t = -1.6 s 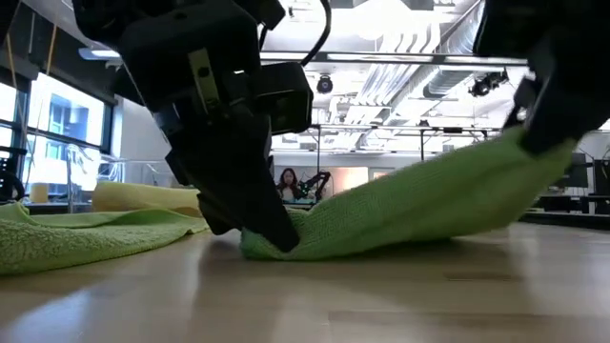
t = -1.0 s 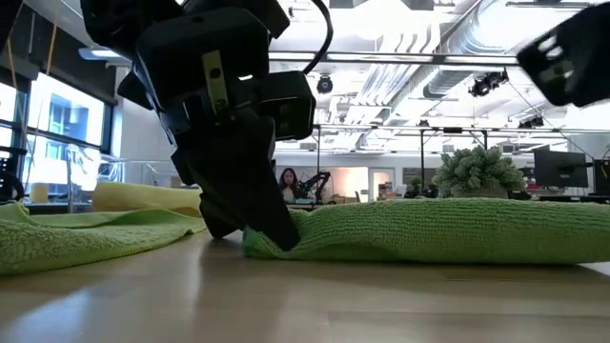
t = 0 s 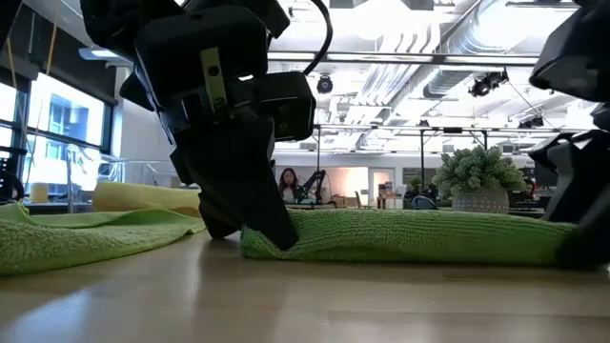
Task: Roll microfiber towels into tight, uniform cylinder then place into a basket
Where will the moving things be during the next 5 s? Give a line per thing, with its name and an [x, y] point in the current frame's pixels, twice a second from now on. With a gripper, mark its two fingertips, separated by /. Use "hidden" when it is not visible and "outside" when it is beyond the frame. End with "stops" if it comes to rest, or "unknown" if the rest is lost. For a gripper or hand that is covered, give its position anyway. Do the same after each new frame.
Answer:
rolled green microfiber towel: [424, 237] [414, 233] [404, 229] [402, 228] [426, 235] [426, 226] [420, 227] [420, 226] [410, 226] [404, 227] [410, 237]
left gripper: [287, 250]/[276, 238] [284, 251]/[273, 239] [281, 252]/[270, 240] [281, 251]/[270, 239] [295, 219]/[286, 209] [304, 135]/[313, 122] [298, 218]/[327, 194] [298, 243]/[320, 219] [245, 239]/[270, 228] [241, 197]/[277, 190] [272, 254]/[305, 223]
right gripper: [562, 264]/[540, 229] [541, 240]/[524, 219] [519, 217]/[507, 210] [511, 208]/[503, 209] [552, 247]/[542, 235] [554, 250]/[544, 237] [545, 250]/[536, 236] [542, 250]/[534, 236] stops

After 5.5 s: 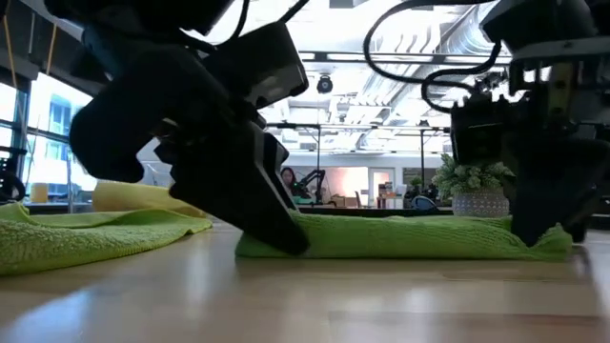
rolled green microfiber towel: [405, 236] [416, 235] [419, 236] [412, 239] [410, 239] [408, 239] [396, 238] [396, 237] [393, 232] [389, 227] [389, 225]
left gripper: [301, 253]/[306, 231] [293, 256]/[299, 235] [295, 256]/[301, 235] [296, 256]/[302, 235] [296, 256]/[302, 235] [296, 256]/[302, 235] [292, 261]/[299, 237] [284, 263]/[292, 240] [275, 229]/[294, 212] [267, 195]/[296, 184] [268, 195]/[300, 179]
right gripper: [527, 247]/[521, 234] [508, 152]/[498, 141] [556, 174]/[547, 163] [549, 250]/[511, 232] [592, 259]/[521, 232] [563, 260]/[520, 229] [536, 238]/[518, 221] [534, 218]/[522, 215] [528, 227]/[518, 221] [523, 236]/[513, 226] [520, 240]/[511, 229]

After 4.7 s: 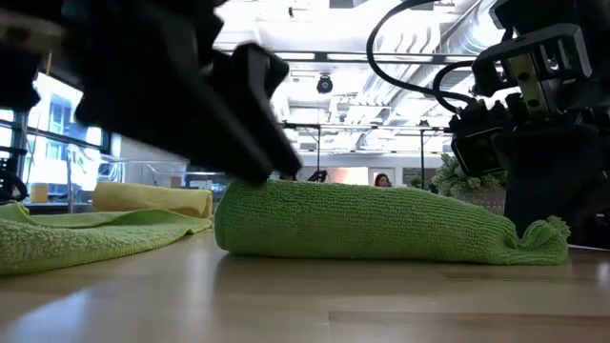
rolled green microfiber towel: [388, 225] [389, 225] [390, 228] [392, 230] [392, 215] [389, 224] [384, 226] [386, 226] [375, 234] [369, 232] [355, 235]
left gripper: [263, 182]/[296, 172] [271, 204]/[303, 184] [276, 231]/[303, 204] [275, 257]/[294, 232] [278, 254]/[290, 234] [279, 253]/[291, 233] [279, 253]/[291, 233] [279, 253]/[291, 233] [280, 253]/[291, 233] [280, 253]/[291, 233] [269, 253]/[283, 232]
right gripper: [520, 240]/[511, 229] [520, 240]/[511, 229] [518, 239]/[510, 228] [519, 221]/[505, 212] [542, 158]/[503, 153] [563, 181]/[516, 168] [554, 231]/[491, 205] [558, 212]/[496, 193] [519, 256]/[479, 224] [506, 242]/[470, 217] [485, 252]/[467, 228]

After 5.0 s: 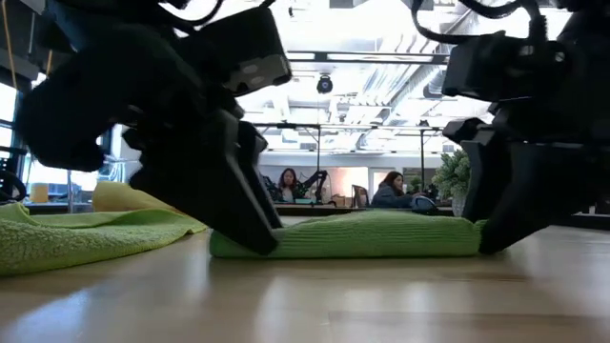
rolled green microfiber towel: [355, 235] [343, 230] [342, 219] [343, 219] [342, 219] [336, 217] [331, 216] [331, 216] [323, 223] [311, 216] [323, 222]
left gripper: [269, 253]/[283, 232] [242, 237]/[264, 216] [268, 165]/[274, 156] [266, 210]/[277, 193] [253, 252]/[261, 227] [250, 252]/[257, 227] [237, 252]/[247, 227] [238, 252]/[247, 227] [238, 252]/[247, 227] [159, 224]/[221, 198] [240, 129]/[248, 118]
right gripper: [485, 252]/[467, 228] [481, 250]/[468, 226] [457, 229]/[451, 215] [453, 226]/[449, 215] [475, 224]/[462, 209] [492, 203]/[466, 185] [467, 160]/[437, 149] [448, 163]/[420, 160] [475, 255]/[440, 221] [450, 241]/[438, 219] [471, 240]/[455, 219]

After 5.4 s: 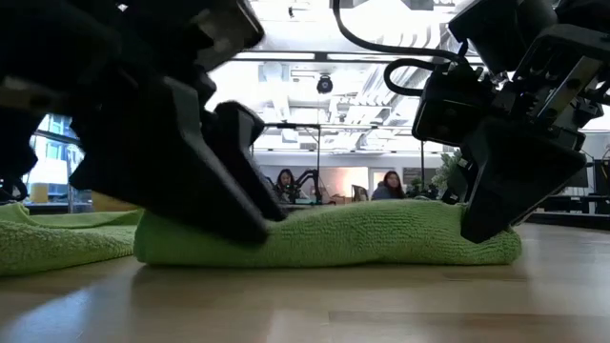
rolled green microfiber towel: [328, 233] [320, 235] [333, 227] [335, 224] [327, 228] [324, 233] [354, 227] [358, 228] [368, 230] [376, 225] [383, 220]
left gripper: [259, 243]/[283, 218] [245, 254]/[257, 226] [259, 251]/[266, 228] [266, 246]/[270, 227] [267, 244]/[271, 226] [265, 245]/[269, 227] [249, 176]/[255, 174] [162, 175]/[216, 163] [218, 254]/[244, 216] [240, 247]/[248, 222] [262, 240]/[252, 227]
right gripper: [470, 240]/[455, 219] [457, 239]/[448, 218] [512, 162]/[472, 151] [517, 179]/[467, 159] [494, 225]/[448, 198] [478, 255]/[451, 226] [510, 253]/[498, 227] [511, 253]/[499, 227] [511, 241]/[497, 217] [523, 181]/[497, 168] [534, 121]/[496, 118]

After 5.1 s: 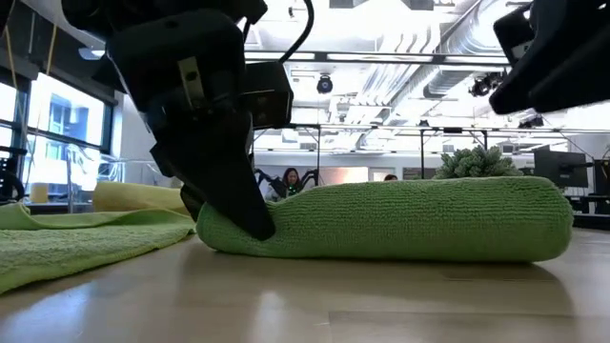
rolled green microfiber towel: [385, 219] [395, 220] [406, 221] [409, 223] [402, 226] [394, 225] [386, 222] [345, 190] [278, 159] [208, 143] [190, 171]
left gripper: [266, 239]/[253, 228] [264, 215]/[261, 208] [262, 190]/[269, 189] [288, 184]/[302, 181] [356, 205]/[373, 189] [380, 237]/[390, 216] [386, 254]/[389, 232] [350, 200]/[348, 186] [286, 160]/[282, 151] [218, 148]/[215, 141] [200, 175]/[196, 168]
right gripper: [537, 110]/[496, 109] [528, 163]/[499, 151] [519, 217]/[502, 194] [510, 247]/[501, 219] [502, 245]/[494, 217] [503, 241]/[492, 215] [539, 225]/[522, 214] [592, 196]/[562, 197] [576, 183]/[550, 181] [528, 179]/[521, 175] [509, 172]/[501, 168]

